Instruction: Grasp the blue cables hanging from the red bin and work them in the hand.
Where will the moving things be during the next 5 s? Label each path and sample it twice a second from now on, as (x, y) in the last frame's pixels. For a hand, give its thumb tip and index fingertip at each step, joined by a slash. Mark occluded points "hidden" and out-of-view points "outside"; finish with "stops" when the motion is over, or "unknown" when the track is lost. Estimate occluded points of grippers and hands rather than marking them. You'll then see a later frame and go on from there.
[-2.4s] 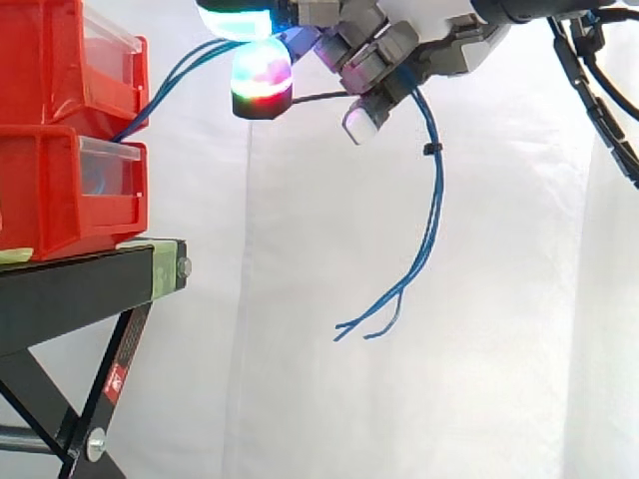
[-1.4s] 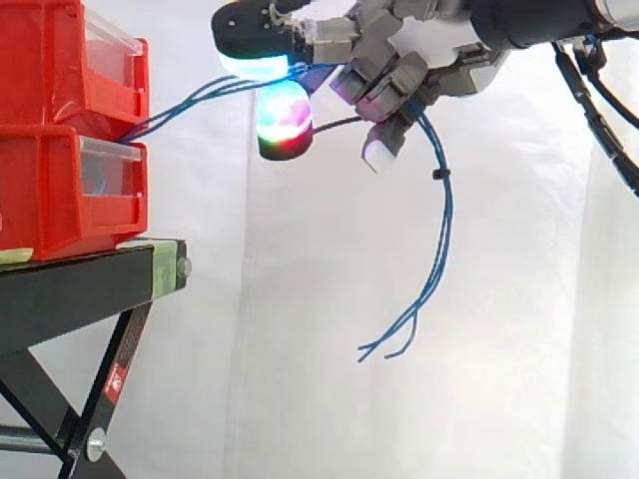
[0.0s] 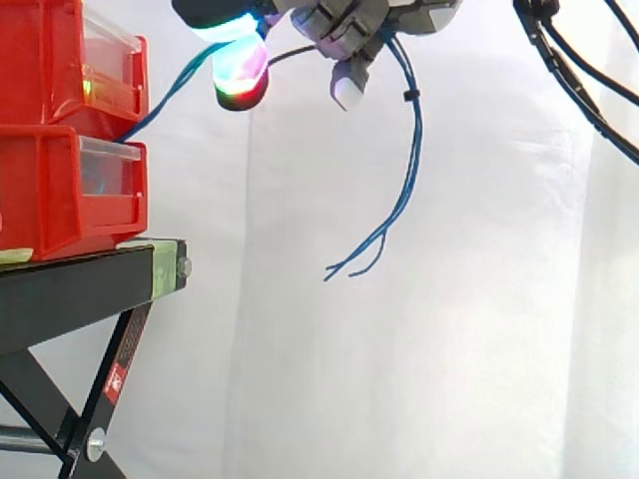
blue cable bundle: (409, 76) (424, 87) (439, 97) (448, 106) (447, 109) (438, 96) (432, 88) (433, 93) (433, 99) (440, 97) (449, 85)
robot hand: (216, 29)/(239, 72) (236, 47)/(255, 91) (256, 65)/(272, 110) (268, 76)/(281, 122) (268, 72)/(276, 117) (261, 50)/(263, 95) (262, 35)/(251, 84) (275, 32)/(250, 82) (287, 30)/(250, 80) (286, 39)/(250, 79) (286, 52)/(251, 71)

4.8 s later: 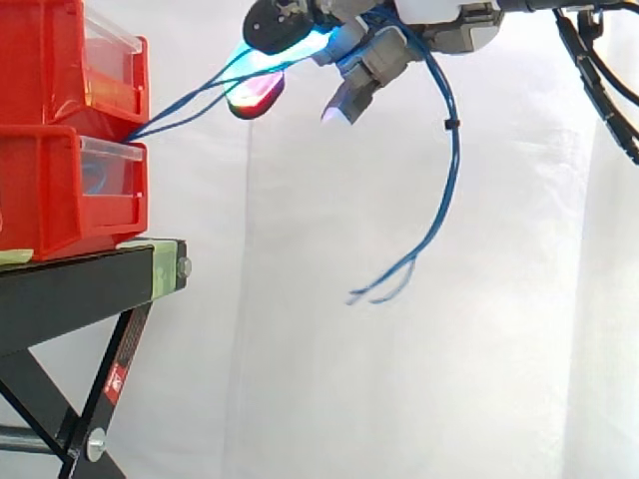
blue cable bundle: (446, 92) (453, 76) (458, 109) (463, 119) (465, 119) (461, 122) (452, 113) (449, 100) (452, 94) (455, 87) (466, 82)
robot hand: (282, 52)/(252, 80) (294, 52)/(250, 58) (304, 79)/(266, 94) (309, 79)/(278, 109) (310, 69)/(285, 112) (311, 67)/(288, 111) (303, 41)/(288, 91) (301, 36)/(296, 82) (300, 39)/(296, 80) (298, 42)/(297, 78) (299, 46)/(297, 80)

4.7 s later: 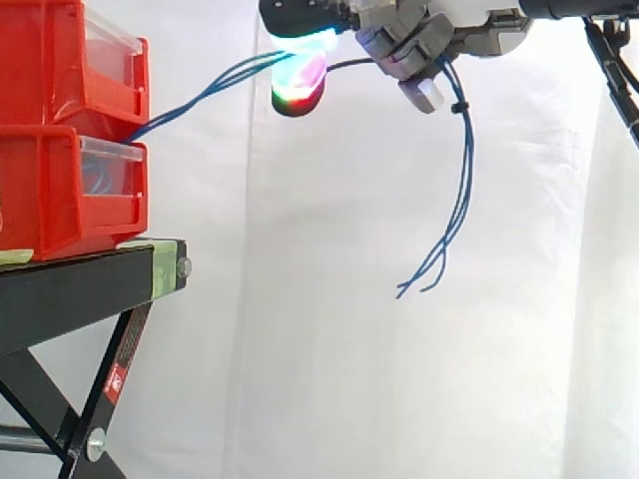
blue cable bundle: (456, 85) (472, 80) (474, 83) (458, 87) (468, 82) (481, 78) (476, 85) (471, 98) (490, 120) (487, 120) (476, 114)
robot hand: (298, 43)/(298, 78) (299, 48)/(297, 81) (301, 46)/(294, 80) (298, 31)/(296, 77) (300, 35)/(299, 79) (302, 42)/(301, 81) (302, 44)/(300, 81) (303, 54)/(300, 89) (317, 88)/(306, 121) (310, 71)/(294, 104) (301, 33)/(281, 72)

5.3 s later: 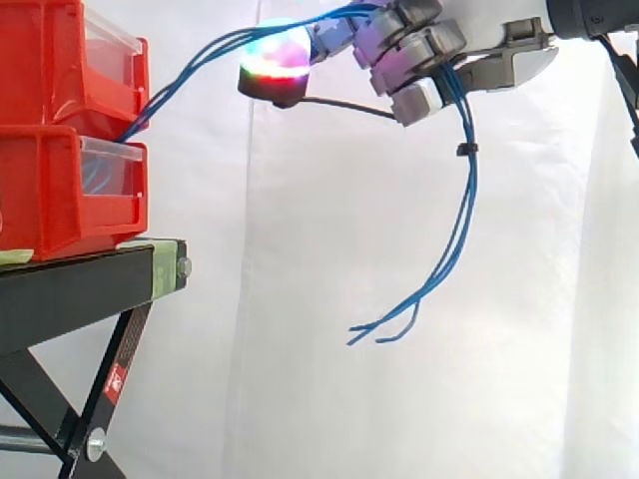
blue cable bundle: (464, 111) (464, 120) (461, 125) (463, 126) (478, 124) (486, 122) (480, 124) (473, 126) stops
robot hand: (294, 0)/(275, 48) (303, 4)/(286, 52) (302, 2)/(290, 48) (299, 10)/(293, 49) (304, 32)/(273, 68) (308, 44)/(263, 76) (300, 11)/(274, 58) (300, 8)/(289, 44) (299, 4)/(288, 43) (298, 0)/(287, 43) (303, 8)/(287, 50)

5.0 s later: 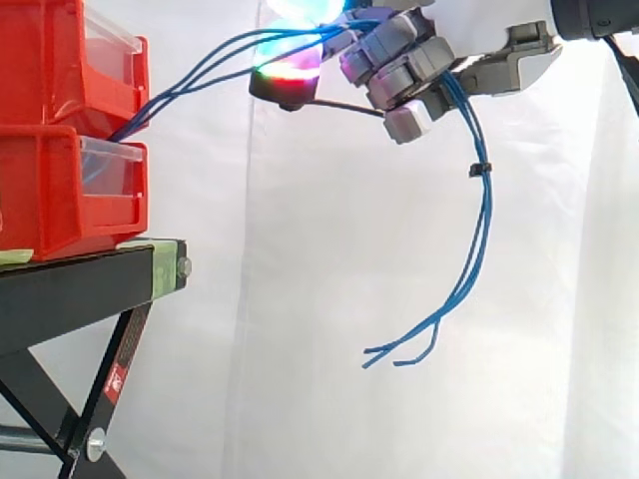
robot hand: (303, 8)/(287, 50) (303, 19)/(287, 45) (296, 12)/(283, 38) (296, 7)/(273, 41) (296, 1)/(264, 44) (295, 0)/(269, 38) (294, 0)/(279, 30) (293, 2)/(280, 29) (296, 6)/(276, 32) (310, 30)/(264, 53) (301, 27)/(265, 50)

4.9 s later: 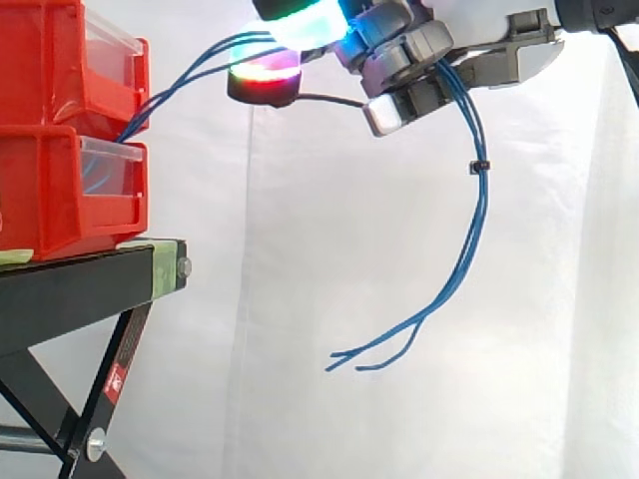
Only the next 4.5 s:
robot hand: (303, 30)/(264, 52) (297, 14)/(271, 43) (296, 9)/(272, 42) (297, 13)/(269, 45) (298, 19)/(267, 48) (300, 27)/(263, 52) (302, 34)/(260, 56) (300, 28)/(259, 51) (296, 18)/(259, 44) (292, 8)/(259, 37)

